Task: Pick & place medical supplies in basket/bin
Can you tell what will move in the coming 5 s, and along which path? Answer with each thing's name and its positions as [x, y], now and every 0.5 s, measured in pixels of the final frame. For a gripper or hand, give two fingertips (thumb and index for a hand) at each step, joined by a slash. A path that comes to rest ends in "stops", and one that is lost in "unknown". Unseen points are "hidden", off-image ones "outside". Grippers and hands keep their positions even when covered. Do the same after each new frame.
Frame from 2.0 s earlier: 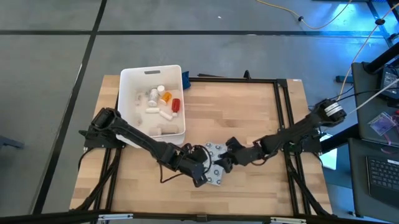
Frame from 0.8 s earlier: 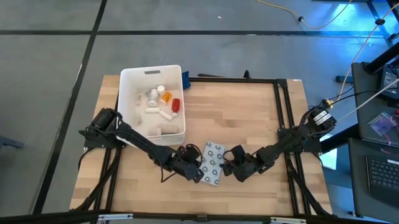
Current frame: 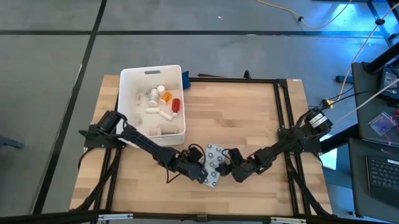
patterned wipes pack: [211, 166] [211, 169] [211, 172] [210, 169] [208, 150] [204, 106] [169, 99] [152, 94] [150, 98] [149, 114] [150, 113]
robot's left gripper: [202, 167]/[202, 167] [201, 171]/[201, 171] [203, 172]/[204, 172] [207, 166]/[208, 168] [196, 150]/[196, 153] [182, 134]/[182, 138] [169, 122]/[169, 126] [161, 117]/[161, 121] [152, 105]/[153, 109] [152, 102]/[153, 106] [148, 95]/[150, 99]
robot's right gripper: [216, 170]/[223, 169] [209, 172]/[215, 171] [209, 173]/[212, 172] [210, 175]/[212, 173] [212, 162]/[213, 160] [205, 114]/[207, 110] [168, 101]/[170, 96] [153, 98]/[155, 94] [154, 102]/[155, 98] [154, 116]/[155, 112] [154, 115]/[154, 110]

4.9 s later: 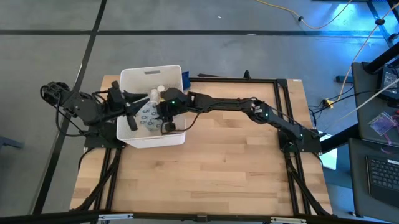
patterned wipes pack: [150, 114] [149, 110] [149, 108] [149, 108] [149, 109] [149, 111] [148, 113] [148, 115] [142, 116] [135, 116] [136, 115]
robot's left gripper: [148, 95]/[150, 99] [146, 95]/[151, 103] [141, 96]/[145, 103] [141, 98]/[146, 104] [142, 100]/[146, 108] [141, 100]/[148, 114] [143, 106]/[150, 119] [145, 112]/[149, 120] [144, 113]/[149, 117] [130, 109]/[136, 111] [134, 111]/[141, 113]
robot's right gripper: [155, 117]/[154, 112] [155, 108]/[155, 103] [155, 110]/[155, 105] [154, 109]/[154, 104] [154, 110]/[154, 105] [153, 109]/[153, 104] [151, 113]/[151, 108] [151, 117]/[150, 111] [152, 118]/[151, 110] [158, 95]/[161, 79] [158, 94]/[162, 78]

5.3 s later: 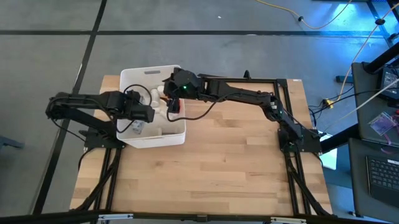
patterned wipes pack: [139, 116] [142, 113] [147, 115] [151, 118] [154, 119] [155, 119] stops
robot's left gripper: [135, 112]/[143, 113] [138, 110]/[147, 112] [137, 113]/[147, 114] [139, 115]/[148, 117] [141, 118]/[151, 120] [144, 118]/[154, 120] [144, 117]/[155, 120] [146, 119]/[159, 122] [151, 108]/[163, 113] [143, 89]/[154, 98] [137, 85]/[139, 98]
robot's right gripper: [161, 96]/[164, 81] [163, 98]/[166, 83] [168, 89]/[171, 74] [169, 90]/[172, 75] [169, 90]/[173, 75] [169, 90]/[173, 75] [169, 90]/[173, 75] [169, 90]/[173, 75] [174, 88]/[179, 72] [199, 96]/[204, 80] [213, 106]/[220, 91]

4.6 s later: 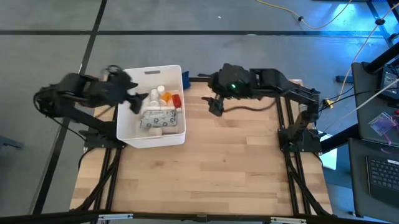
patterned wipes pack: [158, 119] [158, 119] [158, 119] [158, 119] [158, 119] [158, 119] [158, 119] [159, 119] [163, 119] [169, 119] [176, 119]
white plastic bin: [152, 106] [152, 106] [152, 106] [152, 106] [152, 106] [152, 106] [152, 106] [152, 107] [157, 107] [165, 108] [173, 109]
red bottle with white cap: [177, 103] [177, 103] [177, 103] [177, 103] [177, 103] [177, 103] [177, 103] [178, 103] [181, 103] [187, 103] [194, 103]
orange pill bottle: [165, 98] [165, 98] [165, 98] [165, 98] [165, 98] [165, 98] [165, 98] [166, 98] [169, 99] [175, 99] [181, 98]
white labelled pill bottle: [153, 98] [153, 98] [153, 98] [153, 98] [153, 98] [153, 98] [153, 98] [154, 98] [157, 98] [162, 98] [169, 99]
beige bandage roll: [168, 129] [168, 129] [168, 129] [168, 129] [168, 129] [168, 129] [168, 129] [169, 129] [172, 130] [179, 131] [186, 131]
robot's left gripper: [139, 86]/[149, 95] [139, 86]/[141, 99] [139, 83]/[145, 92] [134, 70]/[142, 77] [122, 73]/[131, 78] [113, 82]/[123, 84] [97, 86]/[109, 83] [100, 90]/[110, 85] [99, 96]/[109, 89] [119, 97]/[130, 95] [134, 92]/[144, 95]
robot's right gripper: [202, 97]/[208, 81] [218, 105]/[225, 90] [231, 101]/[238, 88] [245, 97]/[252, 85] [255, 97]/[261, 86] stops

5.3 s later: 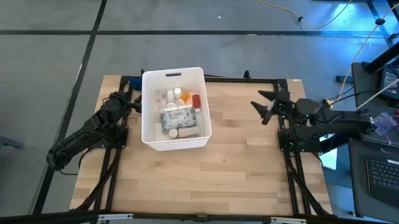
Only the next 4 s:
human hand: outside outside outside outside outside outside outside [397, 212]/[390, 207] [380, 194]/[370, 189]
robot's right gripper: [251, 101]/[258, 91] [251, 106]/[257, 97] [255, 107]/[260, 99] [252, 110]/[259, 101] stops

